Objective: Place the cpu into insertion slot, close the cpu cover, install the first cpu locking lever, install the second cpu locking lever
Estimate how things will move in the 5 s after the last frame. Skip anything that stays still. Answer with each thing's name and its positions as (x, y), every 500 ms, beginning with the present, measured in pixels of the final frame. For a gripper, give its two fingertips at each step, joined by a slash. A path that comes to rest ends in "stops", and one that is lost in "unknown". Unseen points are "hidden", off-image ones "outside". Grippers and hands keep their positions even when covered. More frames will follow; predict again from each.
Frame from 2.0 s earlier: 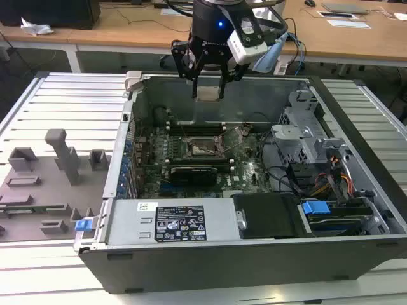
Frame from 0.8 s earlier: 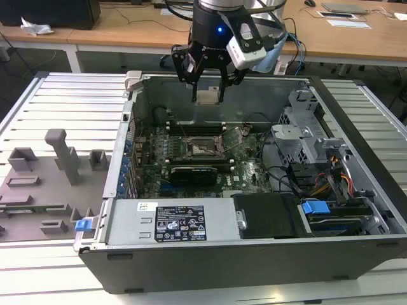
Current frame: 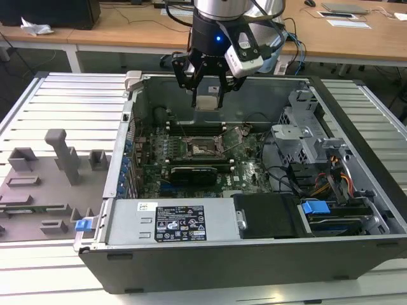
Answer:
silver square CPU: (207, 103) (207, 105) (208, 106) (208, 106) (208, 107) (208, 108) (209, 108) (209, 109) (209, 109) (210, 113) (210, 117)
gripper: (218, 106)/(196, 105) (218, 108)/(196, 106) (219, 110)/(197, 106) (219, 111)/(199, 106) (220, 113)/(200, 106) (220, 114)/(201, 106) (220, 115)/(203, 106) (220, 116)/(204, 106) (220, 117)/(205, 106) (219, 121)/(206, 109) (218, 125)/(208, 113)

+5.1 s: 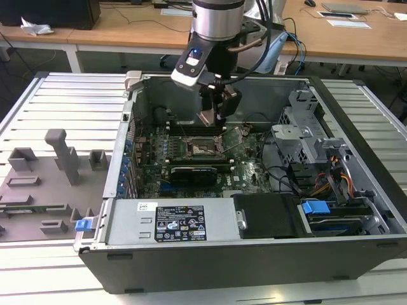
silver square CPU: (211, 118) (211, 122) (211, 125) (211, 127) (211, 130) (211, 131) (211, 132) (211, 133) stops
gripper: (218, 126)/(208, 113) (217, 130)/(209, 117) (216, 133)/(210, 119) (215, 136)/(211, 122) (214, 140)/(211, 125) (214, 141)/(212, 127) (214, 142)/(212, 128) (213, 143)/(211, 129) stops

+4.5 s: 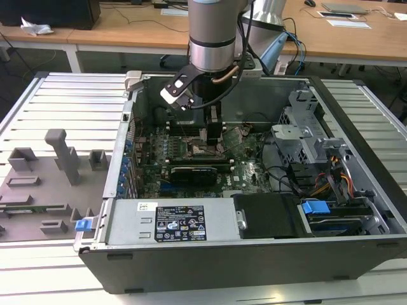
silver square CPU: (211, 135) (210, 135) (209, 135) (209, 135) (208, 135) (208, 136) (207, 137) (207, 138) (206, 140) stops
gripper: (212, 145)/(211, 131) (212, 144)/(210, 131) (211, 144)/(210, 131) (211, 143)/(209, 130) (210, 144)/(208, 131) (209, 144)/(208, 132) (209, 146)/(208, 133) (209, 147)/(207, 134) (208, 148)/(207, 135) (207, 149)/(206, 136) (206, 152)/(205, 139)

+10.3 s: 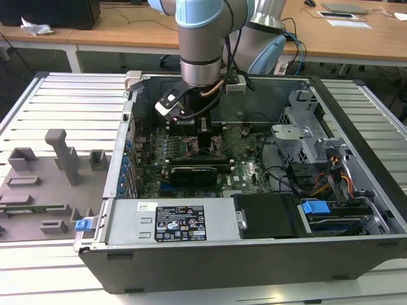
gripper: (205, 154)/(203, 140) (205, 154)/(203, 140) (205, 154)/(203, 140) (204, 151)/(203, 144) (204, 147)/(204, 147) stops

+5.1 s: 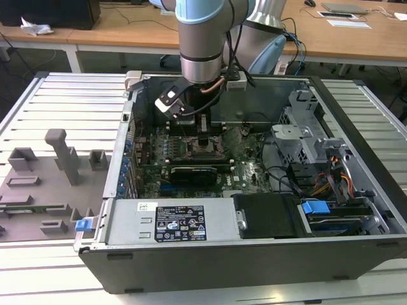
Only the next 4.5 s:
gripper: (204, 144)/(204, 144) (204, 140)/(204, 140) (205, 135)/(205, 135) (205, 130)/(205, 130) (205, 129)/(205, 129) (205, 130)/(205, 130) (205, 132)/(205, 132) (202, 132)/(202, 132) (203, 132)/(203, 132) (207, 132)/(207, 132)

